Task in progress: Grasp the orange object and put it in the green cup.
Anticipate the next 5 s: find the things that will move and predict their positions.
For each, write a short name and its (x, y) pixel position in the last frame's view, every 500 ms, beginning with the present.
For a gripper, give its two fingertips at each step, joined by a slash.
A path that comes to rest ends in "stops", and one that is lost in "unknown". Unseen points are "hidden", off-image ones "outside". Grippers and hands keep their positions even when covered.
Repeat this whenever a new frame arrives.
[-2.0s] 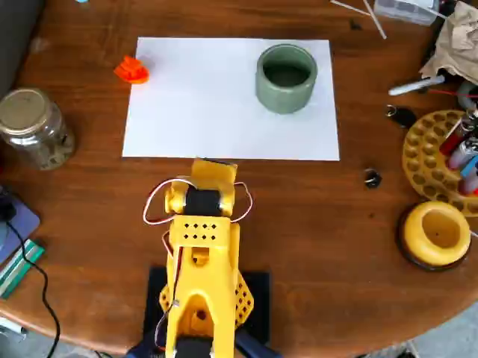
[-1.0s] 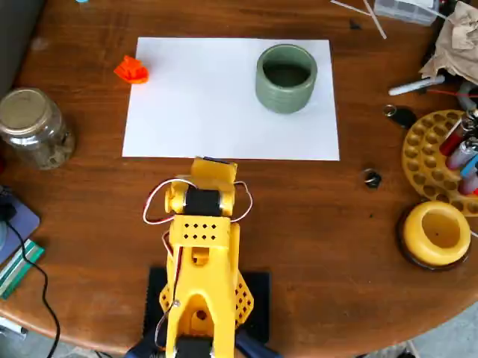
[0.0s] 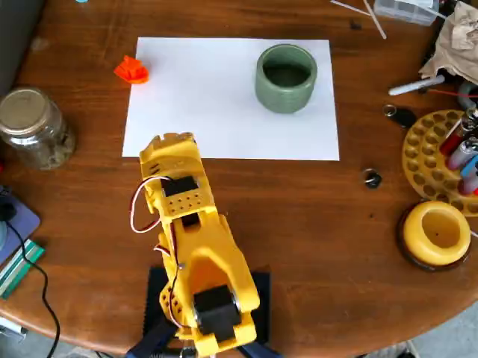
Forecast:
orange plastic toy: (131, 70) (131, 70) (131, 70) (131, 70) (131, 70) (131, 70) (140, 67) (182, 56) (224, 44) (263, 41) (292, 47)
gripper: (159, 136)/(159, 136) (128, 123)/(129, 123) (123, 97)/(124, 97) (127, 80)/(137, 78) (121, 69)/(137, 65) (120, 65)/(135, 61) (119, 62)/(129, 60) (127, 61)/(132, 60) (192, 30)/(198, 30) (269, 27)/(276, 29) (286, 33)/(292, 35)

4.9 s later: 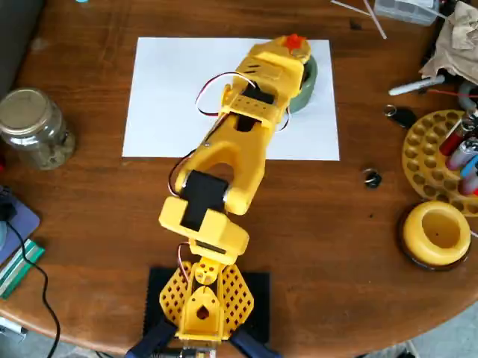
orange plastic toy: (292, 47) hidden hidden (285, 78) stops
gripper: (288, 34)/(294, 35) (279, 45)/(291, 48) (277, 46)/(280, 46) (238, 63)/(238, 63) (211, 149)/(211, 149) (206, 182)/(206, 182) stops

